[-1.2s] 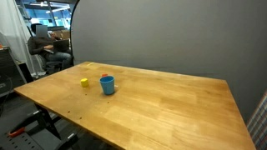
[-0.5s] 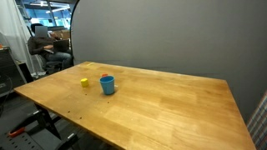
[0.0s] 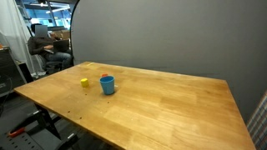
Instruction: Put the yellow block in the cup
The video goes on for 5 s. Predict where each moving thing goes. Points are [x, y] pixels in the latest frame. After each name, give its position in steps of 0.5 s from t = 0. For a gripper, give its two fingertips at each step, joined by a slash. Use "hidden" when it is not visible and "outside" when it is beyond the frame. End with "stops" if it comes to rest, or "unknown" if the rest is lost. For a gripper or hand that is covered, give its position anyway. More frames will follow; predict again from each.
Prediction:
yellow block: [85, 83] [85, 83] [85, 83] [85, 83] [85, 82] [87, 79] [88, 76] [95, 62] [100, 57] [102, 62] [102, 65]
gripper: outside/[44, 3] [72, 33]/[63, 33] [87, 61]/[81, 60] [85, 77]/[80, 75] [82, 82]/[77, 80] [86, 85]/[81, 84] [86, 85]/[83, 85] [95, 65]/[93, 64] [99, 60]/[99, 60] [100, 67]/[101, 67] [100, 70]/[101, 70]

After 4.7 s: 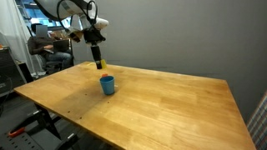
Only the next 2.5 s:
yellow block: [103, 64] [102, 67] [102, 72] [106, 84] hidden hidden
gripper: [100, 69]/[101, 69] [100, 72]/[100, 71] [100, 73]/[100, 72] [99, 72]/[100, 72] [97, 69]/[95, 68] [84, 45]/[77, 46]

